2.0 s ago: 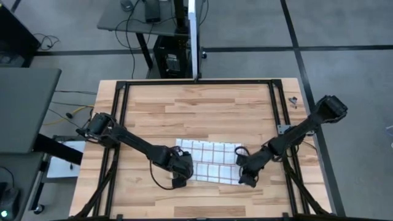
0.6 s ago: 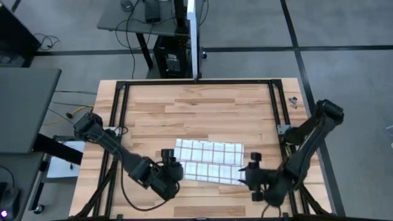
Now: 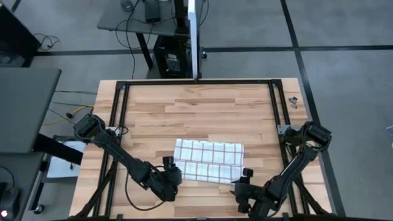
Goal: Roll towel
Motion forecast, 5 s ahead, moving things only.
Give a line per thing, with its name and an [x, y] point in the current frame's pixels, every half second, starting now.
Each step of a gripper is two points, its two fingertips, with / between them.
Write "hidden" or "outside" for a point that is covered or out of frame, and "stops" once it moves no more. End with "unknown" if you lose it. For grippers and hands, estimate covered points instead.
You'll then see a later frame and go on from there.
white checkered towel: [208, 162] [208, 161] [208, 161] [208, 160] [208, 160] [209, 160] [210, 160] [210, 167] [210, 175] [209, 182] [208, 181]
robot's left gripper: [181, 172]/[182, 182] [183, 170]/[183, 180] [183, 171]/[183, 181] [183, 165]/[184, 174] [183, 166]/[184, 175] [184, 164]/[185, 172] [183, 173]/[183, 173] [178, 194]/[178, 194] [181, 183]/[181, 183] [185, 174]/[185, 174] [184, 170]/[184, 172]
robot's right gripper: [230, 191]/[231, 183] [228, 188]/[229, 180] [226, 186]/[228, 178] [226, 184]/[227, 177] [227, 183]/[227, 176] [228, 180]/[228, 173] [229, 183]/[229, 182] [231, 208]/[231, 208] [233, 197]/[233, 197] [234, 188]/[234, 188] [234, 189]/[235, 187]

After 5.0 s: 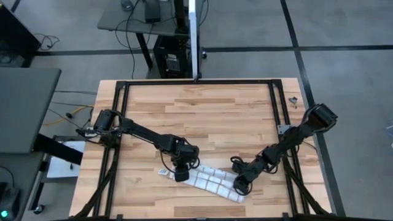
white checkered towel: [208, 181] [208, 181] [207, 181] [207, 176] [208, 157] [208, 141] [207, 138] [207, 138] [207, 138] [211, 137] [220, 138]
robot's left gripper: [184, 170]/[184, 172] [184, 163]/[184, 166] [183, 170]/[183, 173] [180, 171]/[180, 173] [182, 151]/[183, 154] [180, 137]/[181, 140] [181, 128]/[182, 131] [179, 134]/[180, 136] [179, 130]/[180, 132] [176, 128]/[178, 131] [175, 129]/[177, 131]
robot's right gripper: [234, 189]/[235, 187] [238, 186]/[239, 182] [232, 194]/[232, 192] [237, 194]/[237, 194] [240, 167]/[240, 167] [244, 141]/[244, 141] [230, 143]/[230, 143] [210, 143]/[210, 143] [208, 144]/[208, 144] [216, 148]/[216, 148] [228, 149]/[228, 149]

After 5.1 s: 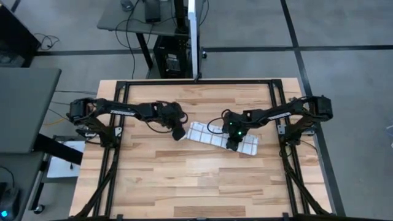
white checkered towel: [222, 138] [222, 138] [221, 138] [216, 130] [211, 122] stops
robot's left gripper: [182, 126]/[183, 128] [192, 134]/[193, 136] [197, 131]/[198, 134] [186, 125]/[187, 127] [183, 124]/[184, 127] [179, 117]/[180, 120] [185, 124]/[187, 126] [184, 121]/[186, 122] [185, 119]/[187, 121] [179, 119]/[179, 119] [172, 127]/[172, 128]
robot's right gripper: [226, 148]/[226, 148] [232, 145]/[232, 145] [248, 147]/[248, 147] [241, 139]/[241, 139] [238, 121]/[238, 121] [233, 127]/[233, 127] [238, 120]/[238, 120] [237, 122]/[237, 122] [239, 123]/[239, 123] [248, 126]/[248, 126] [258, 124]/[258, 124]

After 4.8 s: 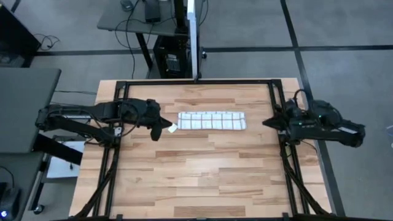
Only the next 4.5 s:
robot's left gripper: [172, 124]/[172, 124] [172, 130]/[172, 130] [172, 132]/[172, 132] [170, 135]/[170, 135] [161, 137]/[161, 137] [157, 136]/[157, 137] [155, 132]/[155, 132] stops
robot's right gripper: [262, 123]/[262, 123] [251, 129]/[251, 129] [247, 133]/[247, 133] stops

